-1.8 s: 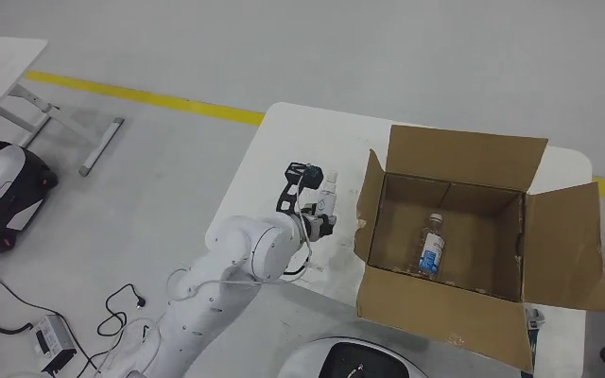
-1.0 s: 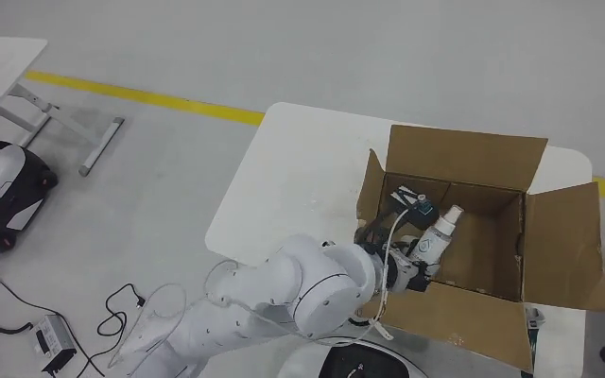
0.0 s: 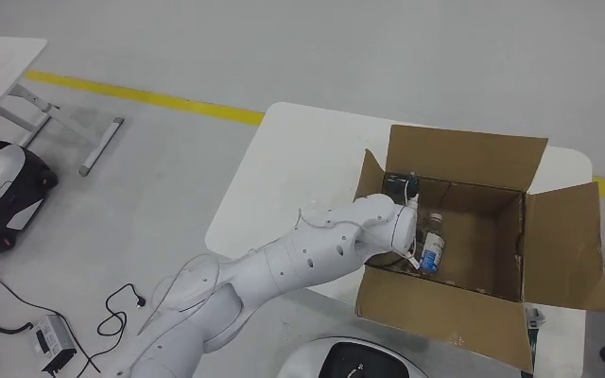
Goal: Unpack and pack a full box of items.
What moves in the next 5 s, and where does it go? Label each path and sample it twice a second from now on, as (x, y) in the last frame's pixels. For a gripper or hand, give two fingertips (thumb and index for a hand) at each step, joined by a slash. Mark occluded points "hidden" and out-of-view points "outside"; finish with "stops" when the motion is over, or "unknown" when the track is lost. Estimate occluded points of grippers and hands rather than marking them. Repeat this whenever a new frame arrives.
white spray bottle: (407, 220) hidden (404, 235) stops
robot's left gripper: (393, 230)/(418, 237) (386, 221)/(447, 244) (368, 204)/(434, 245) (336, 197)/(404, 234) (321, 187)/(387, 219) stops
robot's right gripper: outside outside outside outside outside outside outside outside (598, 360)/(599, 360) (558, 356)/(560, 356) (523, 348)/(554, 351)

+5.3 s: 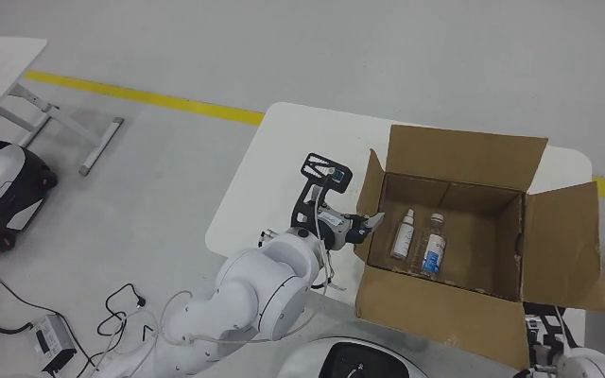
hand on the left: outside outside outside outside (48, 272)/(56, 278) (64, 264)/(71, 268) (62, 269)/(69, 277) (57, 273)/(66, 278) (55, 271)/(64, 276) (52, 268)/(61, 274) (51, 266)/(60, 273)
hand on the right: outside outside outside (6, 342)/(3, 350) (157, 328)/(164, 334) (156, 328)/(164, 334) (158, 329)/(166, 335) (159, 327)/(167, 333) (155, 328)/(163, 333) (152, 328)/(159, 333) (146, 326)/(150, 332)
robot's right gripper: (517, 346)/(550, 349) (581, 332)/(582, 332) (582, 332)/(583, 332) (582, 332)/(583, 332) (582, 332)/(583, 332) (582, 332)/(583, 332) (588, 339)/(589, 339) (588, 337)/(589, 337) (599, 340)/(600, 340) (557, 342)/(558, 342) (554, 363)/(554, 363)

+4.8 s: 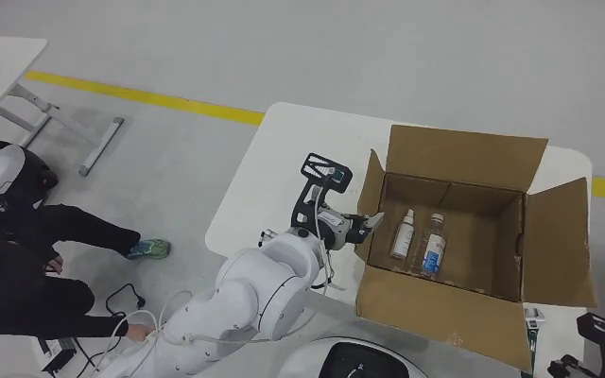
green-handled adjustable wrench: (532, 344) (532, 344) (532, 344) (531, 344) (531, 344) (532, 345) hidden hidden hidden hidden (574, 232)
black power cord with plug: (115, 319) (115, 320) (116, 324) (117, 333) (120, 334) stops
hand on the left: (51, 266)/(60, 273) (52, 266)/(60, 273) (54, 264)/(63, 271) (54, 264)/(63, 270) (54, 265)/(63, 271) (54, 266)/(63, 272) (56, 267)/(64, 274) (57, 267)/(64, 274) (59, 267)/(66, 274) (62, 268)/(70, 275) (65, 269)/(75, 275)
hand on the right: (149, 329)/(156, 334) (142, 318)/(145, 325) (142, 305)/(148, 311) (148, 326)/(155, 332) (153, 327)/(160, 333) (157, 328)/(164, 334) (156, 328)/(164, 333) (157, 327)/(164, 333) (158, 327)/(165, 333) (159, 326)/(167, 332) (162, 325)/(170, 331)
robot's right gripper: (554, 363)/(554, 363) (539, 359)/(542, 361) (520, 347)/(550, 362) (515, 348)/(544, 362) (515, 349)/(542, 362) (527, 353)/(529, 354) (578, 350)/(580, 351) outside outside outside (584, 248)/(587, 248)

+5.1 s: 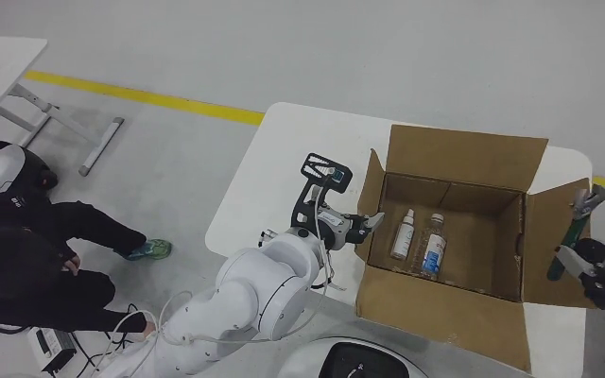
green-handled adjustable wrench: (574, 232) (525, 234) (496, 234) (496, 234) (496, 234) (496, 234) (496, 234) (496, 234) (496, 234) (493, 243) (492, 249)
hand on the left: (66, 268)/(76, 275) (58, 244)/(69, 251) (35, 233)/(44, 242) (8, 238)/(13, 250) outside outside outside outside outside outside outside
robot's left gripper: (321, 187)/(387, 219) (321, 187)/(387, 219) (321, 187)/(387, 219) (321, 187)/(387, 219) (321, 187)/(387, 219) (321, 187)/(387, 219) (321, 187)/(387, 219) (321, 187)/(387, 219) (321, 187)/(387, 219) (324, 188)/(385, 217) (335, 190)/(377, 210)
robot's right gripper: (560, 248)/(562, 248) (491, 247)/(493, 247) (490, 246)/(492, 246) (490, 246)/(492, 246) (490, 246)/(492, 246) (490, 246)/(492, 246) (490, 246)/(492, 246) (490, 246)/(492, 246) (490, 246)/(492, 246) (470, 249)/(517, 248) (462, 252)/(529, 249)

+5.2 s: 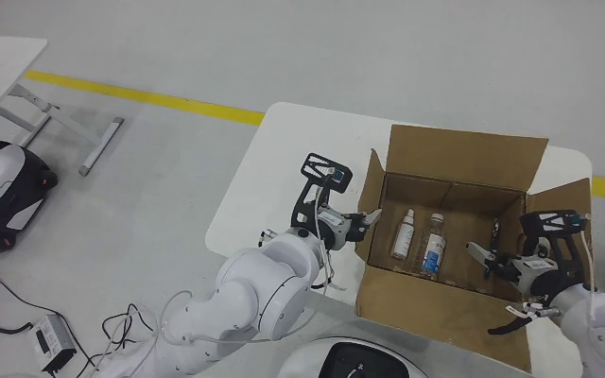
robot's left gripper: (325, 188)/(385, 216) (321, 187)/(387, 219) (328, 192)/(393, 228) (330, 193)/(394, 231) (307, 177)/(351, 198) (325, 202)/(326, 202) (380, 214)/(380, 215) (424, 234)/(424, 234) (421, 240)/(421, 241) (419, 243)/(419, 243) (401, 208)/(443, 254)
robot's right gripper: (462, 248)/(529, 243) (495, 228)/(570, 220) outside outside outside (516, 246)/(517, 246) (511, 246)/(511, 246) (531, 251)/(532, 251) (492, 256)/(492, 256) (542, 236)/(542, 236) (575, 239)/(575, 239)

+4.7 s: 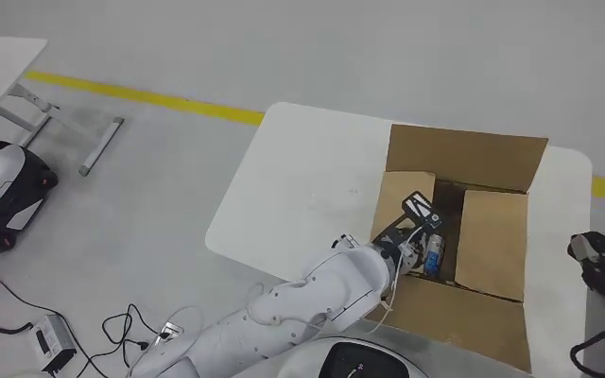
clear water bottle with blue label: (432, 247) (432, 247) (432, 247) (432, 247) (432, 247) (432, 247) (433, 249) (434, 254) (435, 258) (430, 262) (430, 262)
robot's left gripper: (420, 232)/(427, 239) (395, 204)/(447, 261) (398, 201)/(452, 261) (421, 239)/(426, 319) (430, 250)/(424, 327) (397, 277)/(370, 339) (396, 263)/(381, 306) (401, 283)/(400, 284) (397, 289)/(397, 290) (396, 226)/(399, 287) (397, 198)/(406, 260)
robot's right gripper: (569, 235)/(570, 235) (578, 236)/(579, 236) (581, 234)/(581, 233) (569, 239)/(569, 239) (562, 244)/(562, 244) (562, 244)/(562, 244) (566, 240)/(566, 240) (570, 235)/(570, 235) (567, 237)/(567, 237) (566, 238)/(568, 238) (587, 227)/(587, 227)

